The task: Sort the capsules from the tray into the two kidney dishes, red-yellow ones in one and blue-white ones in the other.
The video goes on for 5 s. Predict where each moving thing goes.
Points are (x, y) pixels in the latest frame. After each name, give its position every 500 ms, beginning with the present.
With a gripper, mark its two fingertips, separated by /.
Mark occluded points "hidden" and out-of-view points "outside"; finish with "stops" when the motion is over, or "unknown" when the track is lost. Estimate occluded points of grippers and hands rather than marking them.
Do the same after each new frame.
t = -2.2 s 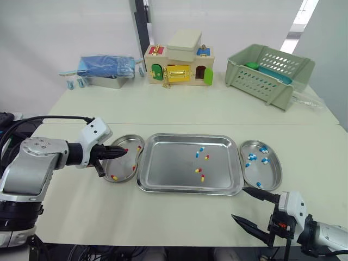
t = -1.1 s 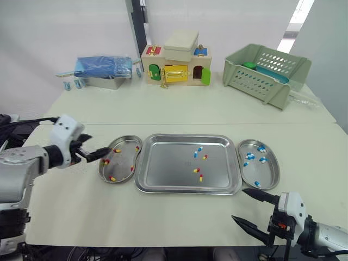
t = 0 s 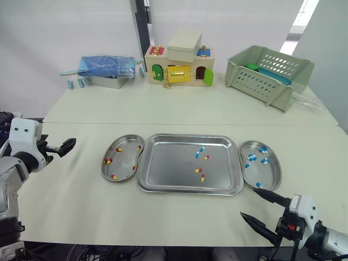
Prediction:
red-yellow capsule: (198, 170) (198, 170) (197, 170) (197, 170) (197, 170) (198, 170) (198, 170) (198, 170) (189, 163) (146, 148) (120, 156)
left gripper: (48, 135)/(76, 139) (125, 124)/(138, 142) (181, 149)/(183, 173) (196, 153)/(198, 169) (199, 159)/(202, 175) (198, 164)/(200, 176) (198, 168)/(199, 173) (198, 168)/(200, 173) (190, 161)/(191, 165) (147, 147)/(147, 150) (119, 154)/(122, 158)
right gripper: (252, 189)/(240, 212) (255, 188)/(243, 213) (251, 190)/(237, 213) (250, 184)/(235, 206) (250, 187)/(235, 208) (249, 187)/(234, 209) (250, 188)/(234, 209) (249, 187)/(234, 209) (248, 188)/(233, 210) (246, 188)/(232, 211) (245, 185)/(232, 208)

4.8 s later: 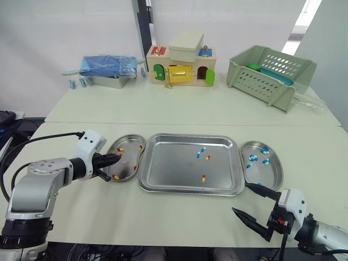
red-yellow capsule: (119, 156) (121, 156) (112, 160) (110, 161) (112, 160) (112, 161) (112, 160) (111, 160) (108, 161) stops
left gripper: (120, 155)/(121, 158) (119, 153)/(125, 157) (113, 140)/(127, 150) (106, 158)/(124, 174) (95, 181)/(115, 200) (106, 192)/(122, 217) (126, 195)/(140, 224) (132, 194)/(148, 221) (132, 195)/(150, 221) (132, 196)/(150, 222) (131, 198)/(149, 225)
right gripper: (245, 184)/(232, 207) (245, 187)/(232, 210) (246, 184)/(233, 206) (257, 181)/(245, 203) (291, 182)/(279, 200) (318, 180)/(305, 196) (276, 151)/(270, 172) (220, 135)/(220, 158) (199, 140)/(200, 155) (194, 145)/(196, 153) (193, 149)/(196, 156)

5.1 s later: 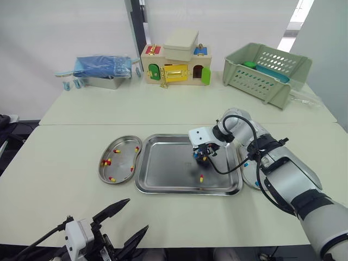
red-yellow capsule: (117, 151) (116, 152) (115, 152) (121, 149) (122, 149) (123, 149) (124, 148) (124, 149) (124, 149) (123, 149) hidden
red-yellow capsule: (107, 162) (105, 163) (104, 163) (110, 160) (111, 160) (112, 160) (113, 159) (113, 159) (113, 160) (113, 160) hidden
blue-white capsule: (195, 155) (194, 154) (193, 154) (215, 142) (233, 158) (251, 174) (269, 189) (270, 189) stops
left gripper: (130, 199)/(149, 225) (130, 201)/(149, 227) (130, 198)/(150, 225) (134, 199)/(152, 227) (135, 196)/(153, 225) (137, 194)/(154, 223) (139, 191)/(155, 221) (136, 184)/(153, 211) (134, 176)/(151, 201) (131, 169)/(150, 191) (164, 153)/(169, 178)
right gripper: (193, 150)/(196, 156) (192, 151)/(195, 157) (192, 152)/(194, 157) (214, 141)/(214, 145) (242, 141)/(237, 148) (269, 141)/(260, 150) (297, 141)/(283, 153) (293, 156)/(280, 171) (289, 171)/(276, 189) (284, 185)/(273, 207) (260, 201)/(247, 229)

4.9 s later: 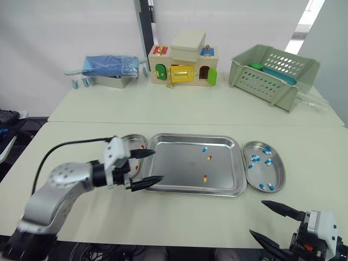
red-yellow capsule: (205, 178) (203, 178) (203, 178) (202, 178) (202, 178) (202, 178) (202, 178) (181, 163) (157, 152) (138, 152) (125, 153)
left gripper: (156, 152)/(164, 177) (195, 156)/(190, 182) (209, 159)/(198, 180) (206, 168)/(199, 181) (207, 173)/(199, 187) (205, 176)/(199, 184) (204, 177)/(201, 181) (182, 162)/(180, 166) (158, 151)/(158, 155) (138, 151)/(140, 155) (127, 148)/(132, 155)
right gripper: (261, 201)/(249, 230) (254, 199)/(240, 225) (251, 197)/(237, 222) (253, 200)/(238, 223) (251, 197)/(234, 220) (250, 197)/(234, 220) (249, 198)/(233, 221) (242, 196)/(229, 222) (236, 195)/(225, 224) stops

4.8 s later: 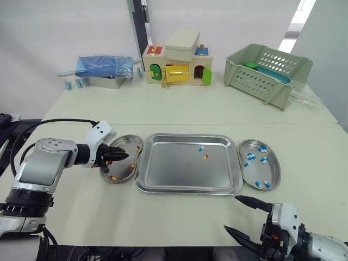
left gripper: (126, 151)/(129, 156) (129, 144)/(137, 154) (133, 137)/(145, 153) (95, 141)/(114, 150) (57, 145)/(83, 147) (38, 145)/(68, 143) (93, 128)/(117, 138) (153, 136)/(169, 147) (202, 145)/(211, 156) (207, 152)/(213, 161) (208, 155)/(214, 162)
right gripper: (234, 196)/(223, 225) (235, 196)/(224, 224) (237, 196)/(226, 223) (250, 194)/(236, 217) (264, 192)/(247, 210) (273, 191)/(254, 206) (265, 191)/(247, 208) (259, 193)/(241, 211) (254, 195)/(236, 214) (251, 195)/(232, 213) (250, 196)/(231, 212)

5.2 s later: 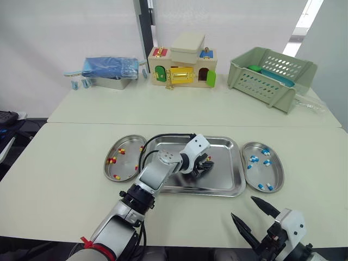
red-yellow capsule: (209, 158) (199, 153) (189, 147) (169, 151) (147, 158) (133, 162) (133, 162) (134, 162) (133, 162) (131, 163) (130, 163)
left gripper: (208, 155)/(214, 163) (199, 151)/(203, 156) (189, 146)/(191, 149) (166, 145)/(172, 148) (140, 145)/(152, 148) (125, 146)/(143, 151) (104, 180)/(118, 199) (77, 206)/(92, 229) (94, 208)/(111, 233) (122, 206)/(141, 233) (137, 203)/(159, 229)
right gripper: (251, 196)/(231, 213) (247, 197)/(228, 216) (244, 198)/(226, 220) (242, 198)/(226, 221) (240, 197)/(227, 222) (240, 196)/(229, 222) (261, 195)/(252, 219) (291, 196)/(281, 216) (268, 175)/(263, 195) (232, 150)/(233, 171) (202, 136)/(206, 153)

